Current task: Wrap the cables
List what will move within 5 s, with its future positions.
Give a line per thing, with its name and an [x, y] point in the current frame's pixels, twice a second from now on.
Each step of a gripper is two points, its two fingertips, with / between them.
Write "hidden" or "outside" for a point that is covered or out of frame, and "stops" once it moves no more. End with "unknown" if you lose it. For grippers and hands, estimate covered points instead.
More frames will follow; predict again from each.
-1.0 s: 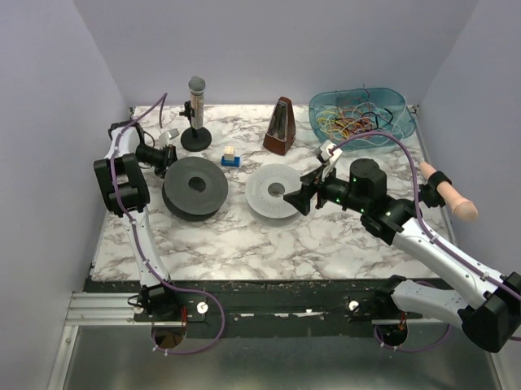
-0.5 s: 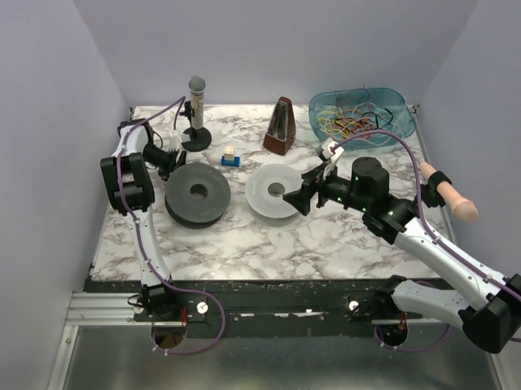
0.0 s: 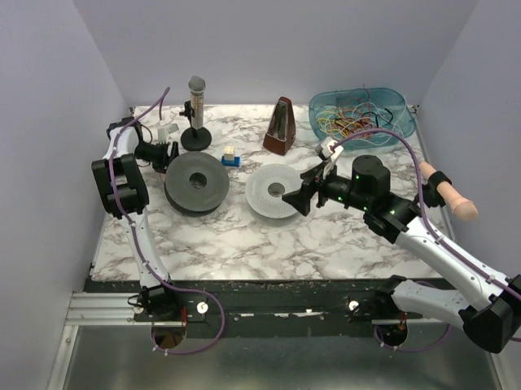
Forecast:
dark gray cable spool: [197, 184] [200, 187] [204, 191] [207, 198] [209, 203] [211, 205] [211, 205] [212, 206] stops
robot's left gripper: [179, 174]/[187, 174] [184, 174]/[189, 176] [190, 179]/[195, 182] [184, 176]/[191, 182] [169, 166]/[178, 171] [165, 206]/[168, 219] [166, 212]/[165, 221] [175, 225]/[174, 236] [173, 225]/[173, 225] [179, 193]/[179, 193] [194, 179]/[194, 179]
robot's right gripper: [283, 196]/[300, 176] [225, 201]/[240, 177] [188, 209]/[198, 185] [198, 227]/[205, 205] [200, 229]/[206, 207] [200, 229]/[206, 208] [200, 229]/[206, 208] [200, 228]/[206, 208] [201, 228]/[207, 208] [203, 229]/[208, 210] [206, 232]/[210, 212]

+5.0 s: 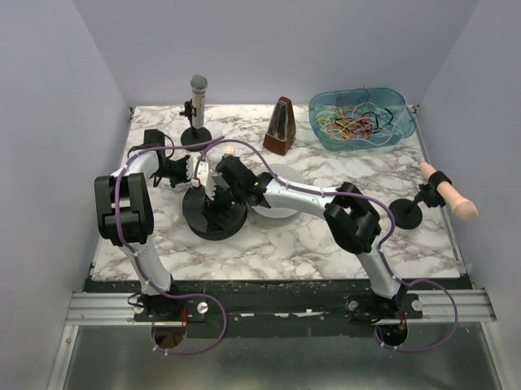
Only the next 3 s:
robot's left gripper: [194, 180]/[194, 180] [197, 171]/[197, 179] [191, 153]/[195, 171] [168, 129]/[190, 148] [141, 173]/[170, 170] [147, 191]/[175, 186] unknown
robot's right gripper: [206, 232]/[210, 212] [205, 227]/[212, 205] [200, 217]/[208, 193] [257, 170]/[277, 152] [366, 168]/[394, 169] [367, 192]/[392, 197] unknown

